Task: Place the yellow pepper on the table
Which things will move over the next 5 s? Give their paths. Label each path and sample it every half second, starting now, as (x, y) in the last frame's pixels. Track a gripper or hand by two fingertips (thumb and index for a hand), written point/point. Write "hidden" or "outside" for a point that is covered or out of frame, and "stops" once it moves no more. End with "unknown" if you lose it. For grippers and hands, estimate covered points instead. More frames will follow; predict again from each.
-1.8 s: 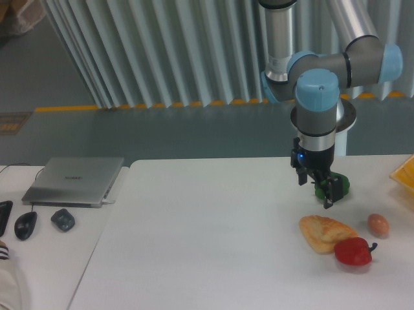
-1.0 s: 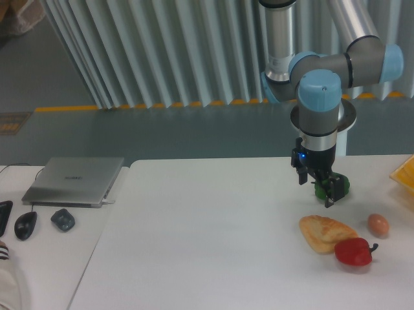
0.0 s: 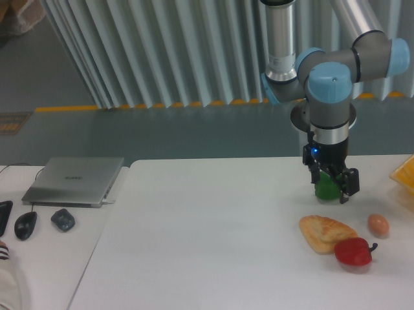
black computer mouse: (25, 225) (25, 225) (25, 225) (24, 226) (22, 228) (22, 228) (19, 229) stops
human hand: outside outside outside (10, 222)/(27, 214) (8, 222)/(23, 216) (8, 223)/(24, 216) (6, 224)/(22, 217) (5, 225)/(20, 218) (2, 224)/(13, 216) outside outside
gripper: (344, 201)/(318, 182) (346, 198)/(320, 180) (366, 195)/(339, 177) outside/(391, 170) outside outside outside outside outside outside outside

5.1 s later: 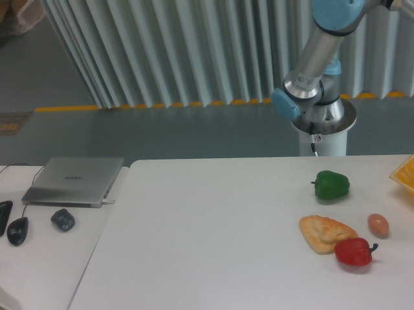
yellow bell pepper: hidden hidden hidden (406, 193) (360, 212) (340, 239) (312, 242) (289, 240) (287, 247) stops
gripper: outside outside outside outside/(399, 189) (366, 218)/(347, 209) (353, 244)/(332, 237) (323, 249)/(304, 242) (301, 245)/(284, 238) (297, 244)/(272, 234) (302, 242)/(273, 230) (330, 227)/(308, 208)

